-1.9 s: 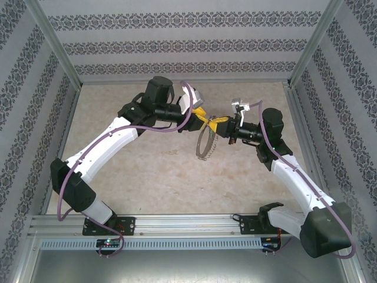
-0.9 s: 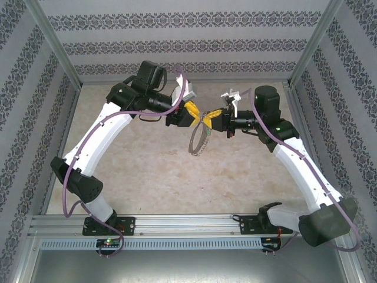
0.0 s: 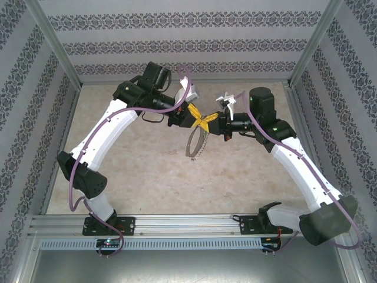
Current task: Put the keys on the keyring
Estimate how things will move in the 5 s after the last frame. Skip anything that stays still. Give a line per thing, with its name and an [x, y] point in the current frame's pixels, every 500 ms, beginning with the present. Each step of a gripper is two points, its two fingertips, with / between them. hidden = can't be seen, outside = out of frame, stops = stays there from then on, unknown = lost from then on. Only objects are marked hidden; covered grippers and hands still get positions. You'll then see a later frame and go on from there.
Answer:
metal hoop with keyrings: [197, 139] [197, 139] [198, 138] [204, 138] [204, 137] [204, 136] [203, 135] [202, 135] [202, 135] [201, 133] [198, 126]
green-headed key: [206, 132] [205, 132] [206, 131] [207, 130] [207, 129] [207, 128] [208, 128] [208, 127] [208, 127] [207, 124] [204, 117]
robot's left gripper: [200, 118]/[200, 123] [201, 123]/[201, 123] [202, 121]/[202, 121] [203, 121]/[203, 121] [203, 120]/[203, 120] [203, 118]/[203, 118] [203, 117]/[204, 117] [204, 116]/[204, 117] [203, 115]/[203, 115] [193, 101]/[195, 109] [190, 108]/[192, 117]
robot's right gripper: [201, 124]/[202, 124] [202, 125]/[202, 125] [202, 124]/[202, 123] [204, 123]/[207, 118] [209, 123]/[211, 121] [210, 130]/[212, 126] [210, 123]/[213, 117] [208, 120]/[210, 115] [206, 119]/[206, 119] [206, 117]/[206, 117] [204, 108]/[204, 108]

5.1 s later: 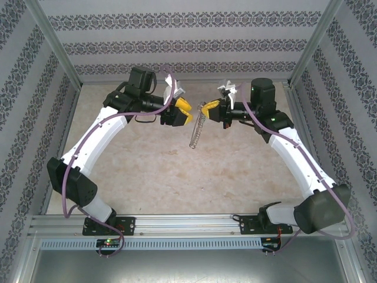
metal hoop with keyrings: [198, 126] [197, 131] [196, 134] [194, 137] [194, 136] [194, 136] [194, 134] [195, 132] [197, 131] [197, 129] [197, 127]
green-headed key: [203, 116] [200, 124] [199, 126] [199, 127] [199, 128] [199, 128] [199, 126] [199, 123] [200, 121] [200, 119] [200, 118]
robot's left gripper: [191, 110]/[192, 118] [191, 110]/[192, 118] [193, 115]/[194, 120] [194, 116]/[194, 120] [195, 119]/[194, 121] [195, 121]/[195, 121] [196, 117]/[196, 117] [197, 114]/[197, 114] [198, 113]/[198, 113] stops
robot's right gripper: [203, 110]/[203, 110] [199, 118]/[199, 118] [197, 121]/[197, 121] [197, 121]/[197, 121] [196, 122]/[197, 122] [197, 122]/[197, 122] [197, 118]/[198, 118] [208, 116]/[211, 110] [202, 127]/[207, 121] [198, 126]/[201, 122] [209, 120]/[213, 115]

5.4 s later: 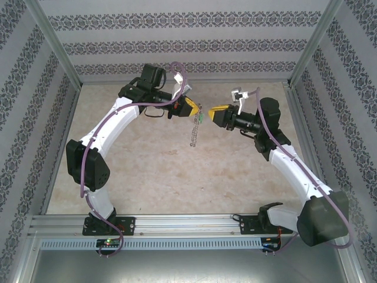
robot's left gripper: [197, 111]/[197, 111] [197, 111]/[197, 111] [198, 109]/[198, 109] [198, 109]/[198, 110] [198, 110]/[198, 110] [198, 110]/[198, 110] [198, 110]/[198, 110] [200, 108]/[200, 108] [200, 106]/[200, 106] [201, 103]/[201, 103] [202, 101]/[202, 101]
robot's right gripper: [209, 112]/[212, 110] [208, 107]/[210, 106] [205, 109]/[206, 109] [203, 111]/[203, 111] [202, 115]/[203, 115] [200, 119]/[202, 118] [216, 112]/[218, 111] [204, 114]/[206, 111] [203, 107]/[205, 104] stops

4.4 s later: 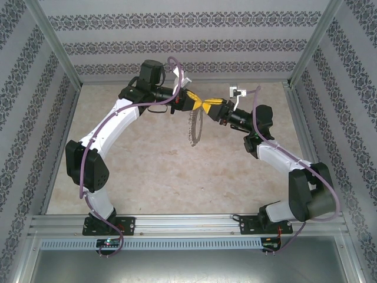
metal hoop with keyrings: [196, 124] [196, 121] [201, 117] [200, 119] [199, 119] [196, 118] [200, 119] [200, 121] [200, 117] [199, 111] [196, 102]
green-headed key: [199, 113] [199, 110] [201, 109] [203, 108] [202, 108] [201, 107] [202, 108] [201, 110] [202, 107] [206, 100] [201, 92]
robot's left gripper: [201, 104]/[201, 104] [201, 101]/[201, 101] [201, 100]/[201, 100] [202, 100]/[202, 100] [202, 100]/[202, 100] [201, 99]/[201, 99] [201, 99]/[201, 99] [200, 98]/[201, 100] [192, 91]/[193, 98] [187, 96]/[188, 103] [187, 96]/[188, 104]
robot's right gripper: [204, 104]/[205, 102] [202, 105]/[203, 103] [202, 102]/[202, 101] [205, 99]/[205, 97] [204, 99]/[205, 97] [202, 99]/[202, 98] [202, 100]/[202, 100] [202, 101]/[202, 101] [202, 97]/[202, 97] [203, 89]/[203, 89] [206, 77]/[206, 77]

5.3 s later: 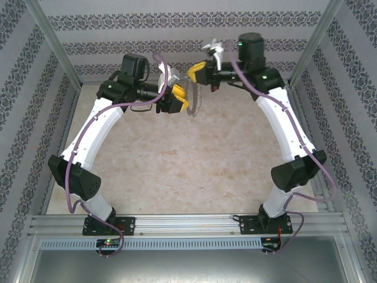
metal hoop with keyrings: [194, 96] [187, 119] [190, 122] [190, 123] [189, 122] [188, 121] [189, 124] [191, 126] [191, 125] [191, 123] [191, 121]
green-headed key: [197, 87] [195, 107] [197, 111] [196, 112] [194, 113] [194, 113] [193, 114] [194, 114] [195, 114] [193, 115] [191, 117]
robot's left gripper: [187, 97]/[188, 104] [182, 97]/[183, 104] [182, 98]/[182, 104] [185, 101]/[184, 106] [186, 103]/[185, 108] [188, 103]/[187, 108] [189, 107]/[189, 108] [189, 108]/[189, 108] [190, 107]/[190, 107] stops
robot's right gripper: [190, 73]/[190, 73] [190, 96]/[190, 96] [193, 102]/[193, 102] [193, 104]/[193, 104] [190, 106]/[190, 105] [190, 106]/[190, 106] [190, 106]/[190, 105] [190, 106]/[191, 101] [202, 108]/[205, 101] [194, 113]/[196, 107] [193, 114]/[193, 114]

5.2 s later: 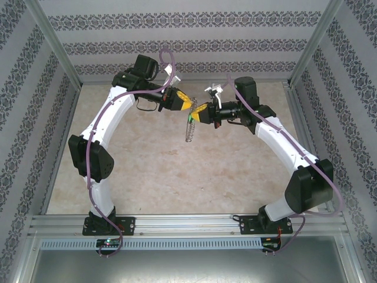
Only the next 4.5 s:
metal hoop with keyrings: [191, 120] [183, 119] [190, 126] [190, 125] [190, 123] [189, 121] [191, 118] stops
green-headed key: [191, 117] [189, 117] [192, 113] [193, 112] [193, 112] [194, 111] [194, 111] [194, 110] [196, 109] [197, 107]
robot's left gripper: [191, 105]/[191, 105] [191, 105]/[191, 105] [192, 105]/[192, 105] [192, 103]/[192, 103] [192, 103]/[192, 103] [192, 103]/[192, 103] [192, 103]/[192, 103] [192, 102]/[192, 103] [185, 94]/[185, 100] [184, 93]/[184, 100]
robot's right gripper: [192, 116]/[192, 115] [186, 117]/[187, 114] [201, 112]/[203, 107] [200, 106]/[203, 102] [200, 103]/[202, 98] [196, 102]/[197, 99] [194, 103]/[195, 101] [194, 102]/[194, 102] [198, 96]/[199, 96] [196, 100]/[196, 99]

